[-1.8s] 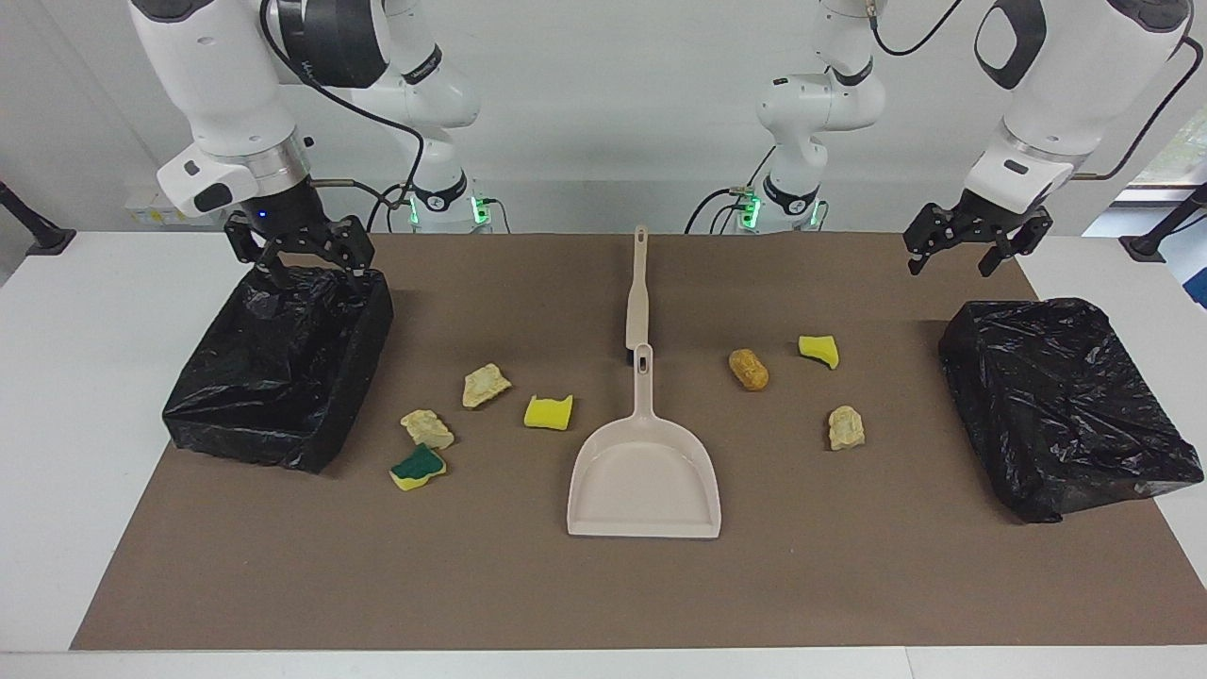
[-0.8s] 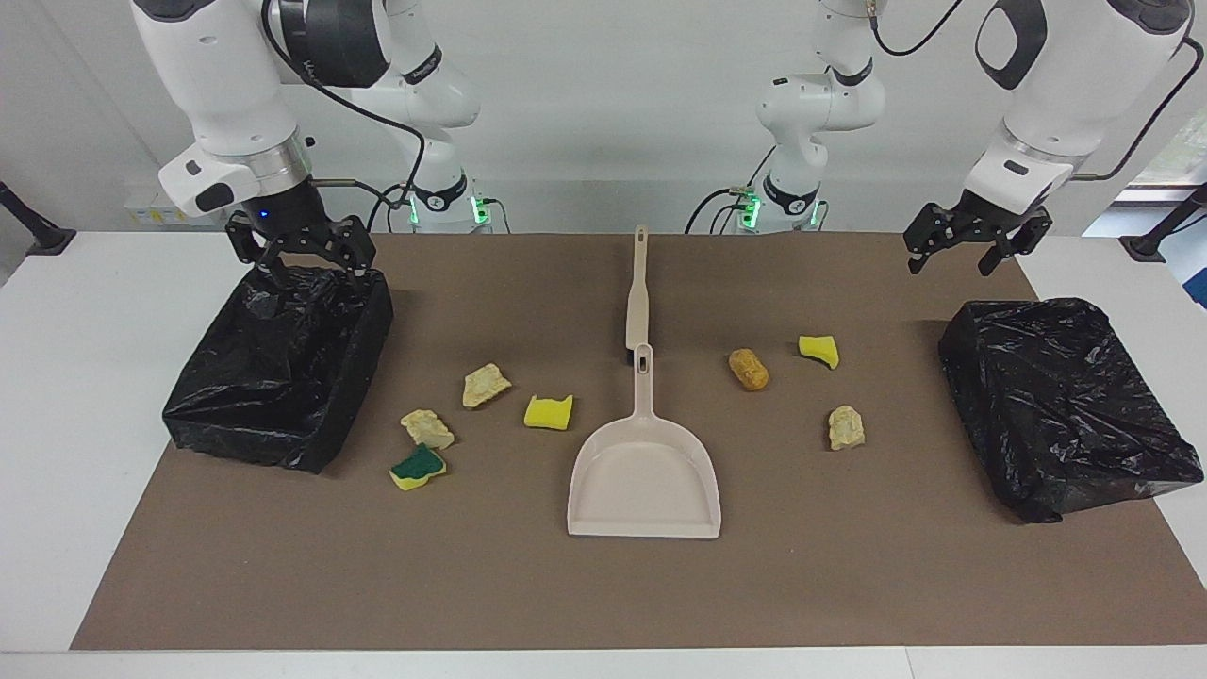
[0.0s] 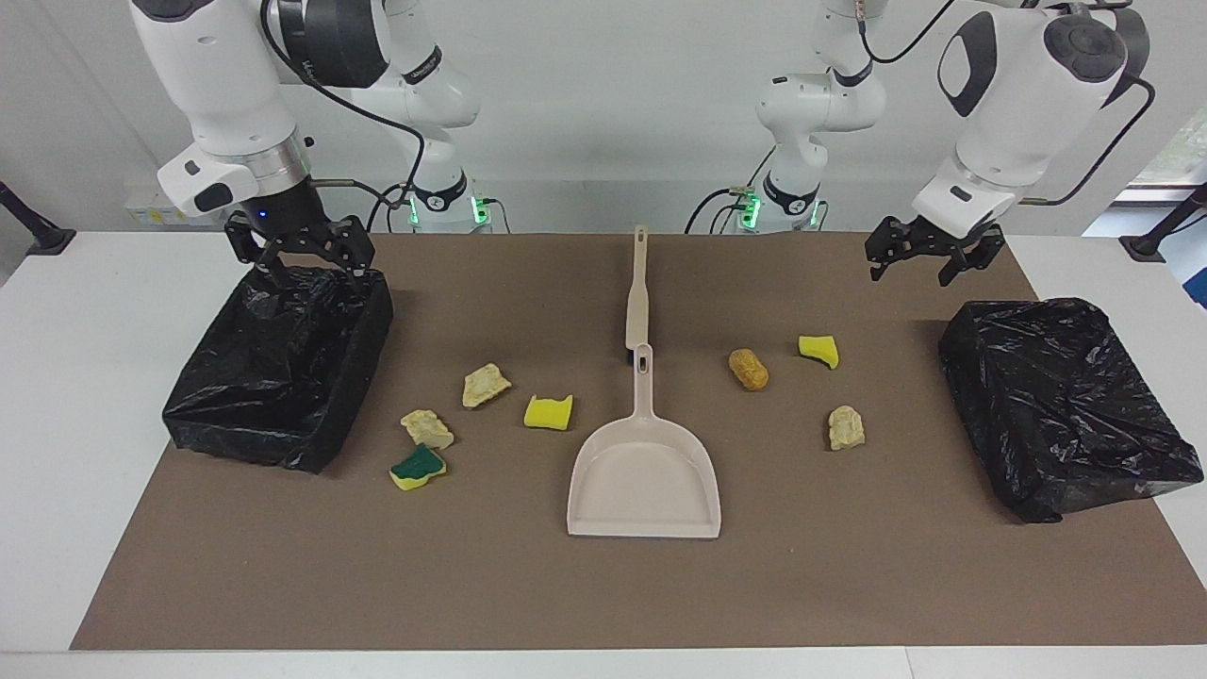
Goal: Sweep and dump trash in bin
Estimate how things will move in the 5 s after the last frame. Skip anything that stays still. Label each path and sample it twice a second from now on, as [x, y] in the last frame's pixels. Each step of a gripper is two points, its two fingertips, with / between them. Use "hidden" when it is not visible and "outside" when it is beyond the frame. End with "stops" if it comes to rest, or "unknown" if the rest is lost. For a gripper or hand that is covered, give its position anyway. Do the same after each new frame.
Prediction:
beige dustpan: [643, 468] [643, 468] [643, 468] [643, 468] [643, 468] [643, 468] [643, 468] [643, 468] [653, 462] [625, 470] [607, 471]
beige hand brush: [637, 298] [637, 298] [637, 298] [637, 298] [637, 298] hidden hidden hidden hidden [649, 302] [704, 306]
robot's left gripper: [876, 275]/[940, 279] [790, 294]/[848, 301] [683, 285]/[735, 292] [621, 273]/[667, 282] [615, 254]/[658, 263] [623, 255]/[652, 262] [624, 258]/[650, 264] [624, 264]/[648, 269] [628, 273]/[640, 275] [637, 272]/[650, 274] [682, 256]/[695, 255]
robot's right gripper: [287, 283]/[356, 287] [292, 285]/[362, 287] [397, 316]/[464, 312] [539, 387]/[601, 380] [552, 388]/[614, 380] [596, 401]/[649, 390] [606, 405]/[658, 393] [613, 394]/[662, 383] [641, 369]/[660, 368] [617, 369]/[638, 368] [563, 384]/[584, 379]

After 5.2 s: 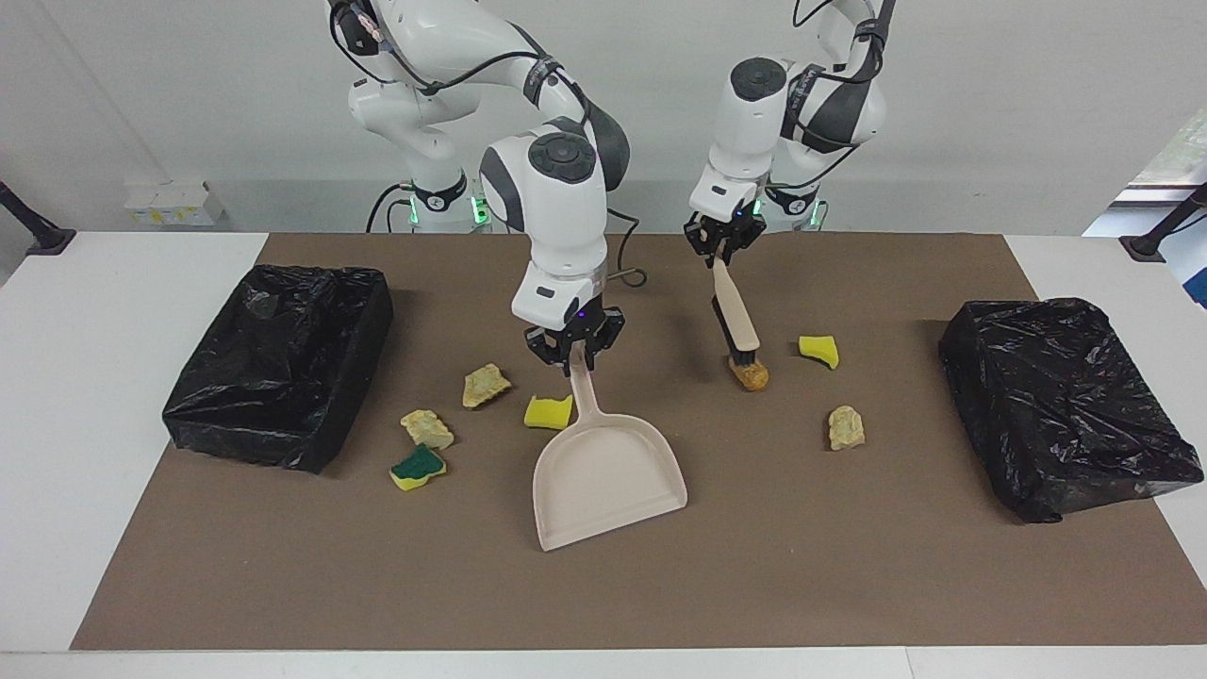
beige dustpan: [603, 470] [618, 464] [616, 460] [613, 453] [610, 447] [607, 440] [606, 439] [609, 436] [611, 409] stops
beige hand brush: [732, 307] [806, 338] [851, 364] [851, 372] [834, 372] [817, 372] [854, 329] [864, 302] [808, 318] [785, 330] [783, 340]
yellow sponge wedge: [818, 349] [818, 349] [818, 349] [818, 349] [818, 349] [818, 349] [818, 349] [818, 349] [794, 356] [769, 364] [766, 369]
pale chunk with orange crust: [845, 428] [845, 428] [845, 428] [817, 422] [778, 413] [738, 404] stops
robot's left gripper: [709, 265]/[722, 263] [781, 303]/[793, 300] [835, 329]/[847, 326] [834, 352]/[846, 350] [797, 343]/[811, 348] [819, 331]/[834, 337] [835, 288]/[849, 285] [838, 272]/[850, 267] [782, 288]/[794, 283] [756, 302]/[767, 298] [756, 311]/[767, 307]
robot's right gripper: [568, 373]/[588, 368] [543, 393]/[557, 380] [516, 424]/[524, 408] [509, 434]/[514, 417] [504, 429]/[510, 404] [507, 428]/[512, 407] [499, 432]/[505, 409] [508, 426]/[511, 409] [519, 416]/[518, 399] stops

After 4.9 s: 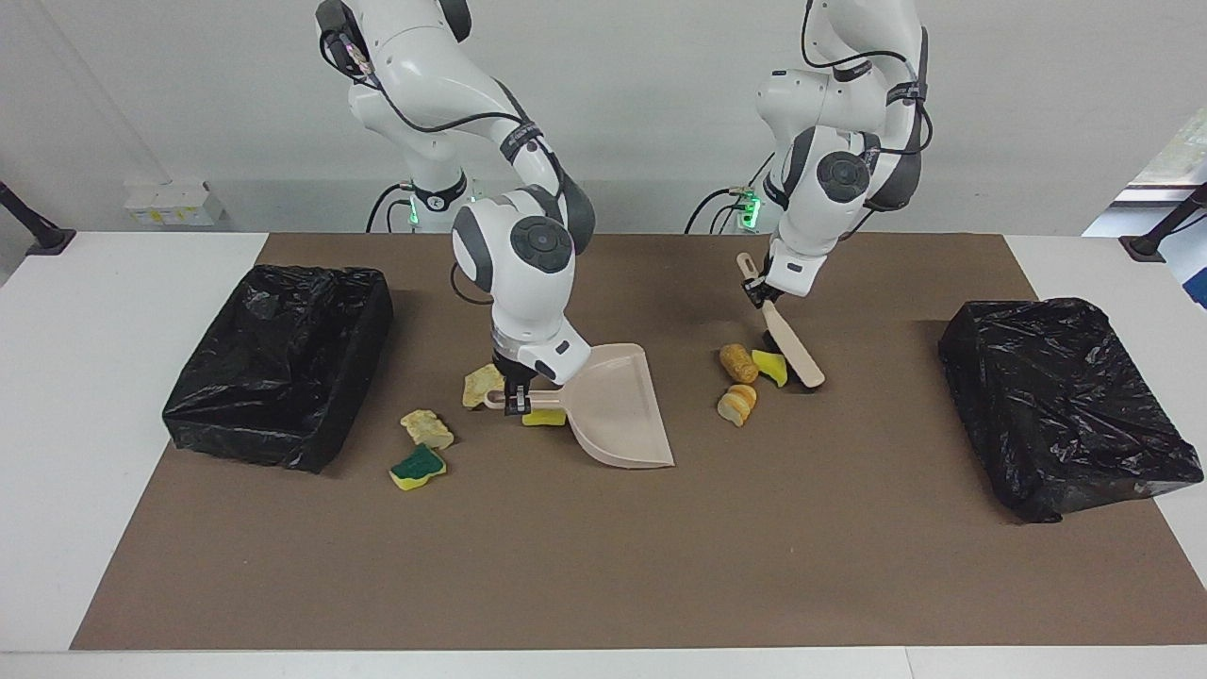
beige dustpan: [607, 404] [606, 404] [599, 408] [607, 410] [635, 413] [633, 410] [629, 406] [619, 400] [616, 400] stops
beige hand brush: [786, 332] [774, 364] [769, 370] [770, 370] [778, 371] [773, 370] [734, 366] [681, 357] [644, 352] [709, 362] [692, 388]
brown potato-like lump: [737, 364] [730, 366] [726, 368] [726, 368] [726, 368] [726, 368] [695, 361] [648, 352] [615, 356] [639, 374] [636, 376]
yellow sponge wedge: [769, 366] [757, 378] [752, 383] [751, 385] [752, 385] [751, 385] [715, 379] [659, 376] [621, 385] [662, 398] [659, 401]
pale chunk with orange crust: [737, 404] [727, 412] [722, 417] [720, 417] [720, 417] [720, 417] [706, 419] [684, 422] [671, 433] stops
robot's left gripper: [757, 306]/[768, 302] [743, 337]/[755, 333] [739, 342]/[750, 338] [743, 341]/[755, 338] [751, 340]/[763, 337] [739, 337]/[751, 335] [695, 332]/[707, 331] [658, 328]/[670, 328] [625, 316]/[638, 317] [696, 328]/[709, 327] [680, 361]/[692, 359]
robot's right gripper: [512, 413]/[510, 397] [511, 414]/[509, 397] [501, 416]/[500, 399] [514, 411]/[515, 395] [541, 397]/[544, 381] [537, 391]/[540, 375] [535, 391]/[537, 375] [527, 393]/[528, 377] [518, 396]/[519, 379] stops

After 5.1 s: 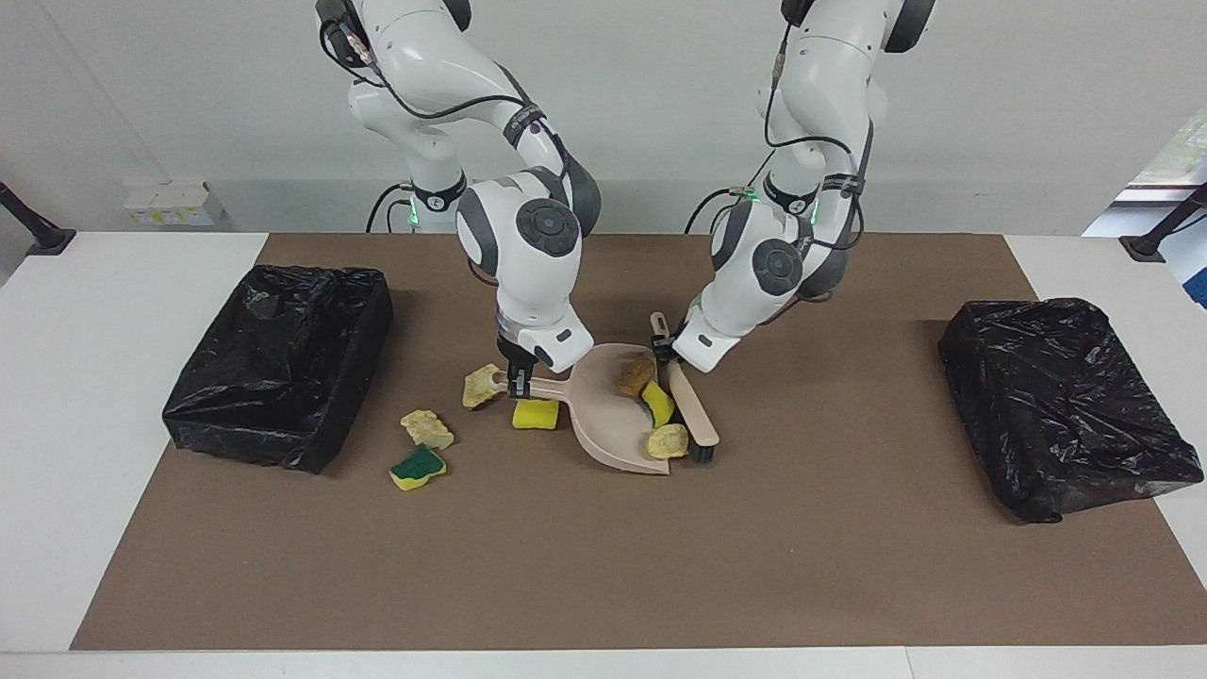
beige dustpan: [607, 404] [606, 405] [602, 407] [591, 406] [577, 402] [486, 378] [247, 334] [245, 341] [250, 343] [242, 338] [258, 334]
beige hand brush: [685, 394] [644, 384] [706, 380] [741, 356] [747, 351] [716, 342] [671, 311] stops
brown potato-like lump: [634, 375] [605, 370] [602, 370] [592, 367] [579, 361] [495, 337] [270, 295] [273, 305] [333, 344] stops
yellow sponge wedge: [656, 402] [607, 400] [600, 403] [589, 402] [573, 397] [486, 372] [251, 327] [247, 336] [284, 350] [297, 347] hidden
pale chunk with orange crust: [668, 441] [616, 438] [611, 441] [597, 441] [583, 438] [490, 414] [236, 365] [241, 386] [275, 399] [291, 394] [307, 393]
robot's left gripper: [662, 362]/[674, 362] [622, 348]/[635, 349] [683, 344]/[696, 343] [723, 317]/[737, 315] [713, 309]/[726, 308] [646, 287]/[659, 285] [652, 281]/[672, 279] [656, 301]/[701, 295] [745, 325]/[792, 318] [868, 316]/[922, 316] [882, 309]/[938, 311]
robot's right gripper: [515, 397]/[516, 380] [513, 398]/[514, 381] [510, 399]/[511, 382] [494, 401]/[496, 383] [401, 383]/[406, 365] [256, 342]/[265, 324] [109, 301]/[122, 285] [120, 290]/[134, 275] [133, 289]/[144, 273] [129, 277]/[137, 259] [174, 265]/[181, 247]

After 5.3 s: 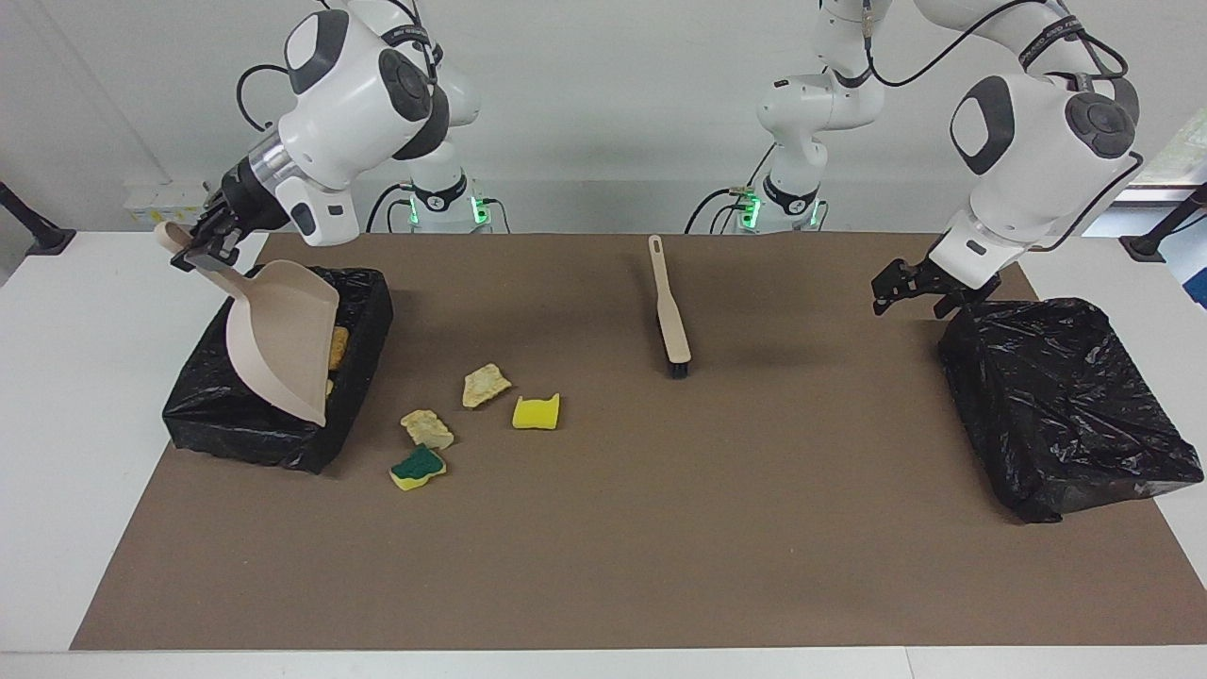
beige dustpan: [277, 332] [396, 385] [482, 438] [547, 458] [613, 478] [672, 493] [695, 482] stops
robot's left gripper: [884, 305]/[940, 307] [905, 296]/[961, 296] [911, 290]/[971, 294] [926, 282]/[990, 286] [927, 269]/[992, 273] [928, 264]/[993, 268] [938, 252]/[1005, 255] [928, 251]/[995, 257] [870, 308]/[932, 318] [812, 352]/[872, 366] [795, 357]/[852, 371]
robot's right gripper: [209, 268]/[216, 252] [306, 280]/[318, 269] [414, 313]/[437, 309] [544, 338]/[566, 336] [630, 381]/[649, 381] [671, 388]/[690, 388] [685, 376]/[705, 377] [659, 361]/[704, 363] [651, 301]/[700, 301] [646, 250]/[689, 246] [632, 247]/[664, 245]

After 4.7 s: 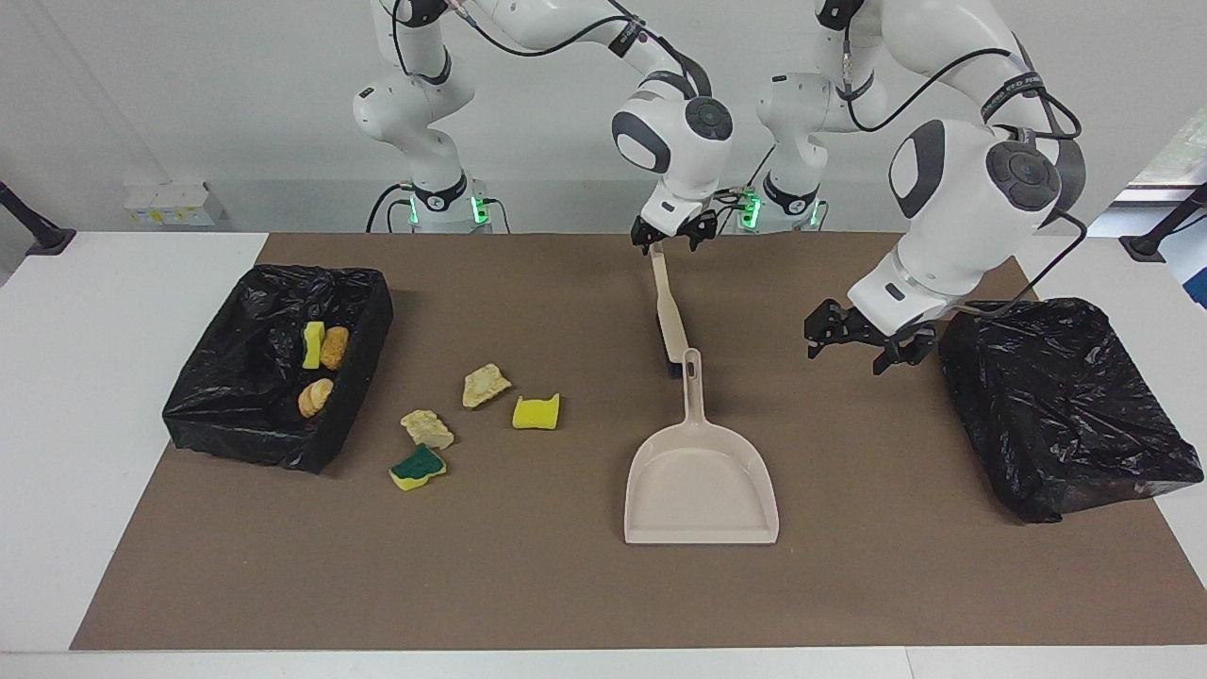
beige dustpan: [700, 475] [700, 475] [700, 475] [700, 475] [701, 475] [681, 474] [669, 463] [677, 423] [644, 384] [636, 379] [632, 379]
beige hand brush: [670, 311] [670, 311] [671, 309] [635, 307] [542, 294] [469, 318] [437, 331] [410, 373] [380, 438] [442, 428] [488, 416]
pale yellow foam chunk: [485, 385] [485, 385] [485, 385] [485, 385] [485, 385] [485, 385] [485, 385] [485, 385] [485, 385] [489, 383] [505, 367]
pale yellow foam chunk: [426, 428] [426, 428] [426, 428] [426, 428] [426, 428] [426, 428] [426, 428] [426, 428] [426, 428] [468, 417] [511, 403]
green and yellow sponge: [417, 468] [417, 468] [417, 468] [417, 468] [417, 468] [417, 468] [417, 468] [417, 468] [417, 468] [476, 456] [522, 455]
robot's left gripper: [809, 346]/[869, 361] [744, 391]/[799, 403] [676, 390]/[730, 394] [679, 386]/[725, 388] [691, 388]/[708, 388] [702, 384]/[719, 390] [752, 383]/[763, 397] [759, 371]/[766, 387] [721, 342]/[726, 356] [711, 335]/[718, 349] [704, 332]/[711, 346]
robot's right gripper: [636, 245]/[679, 241] [642, 251]/[665, 249] [652, 254]/[666, 253] [626, 239]/[641, 238] [555, 226]/[569, 228] [495, 249]/[510, 253] [439, 272]/[455, 275] [406, 322]/[423, 323] [371, 361]/[388, 361] [424, 352]/[440, 351] [552, 314]/[567, 312]

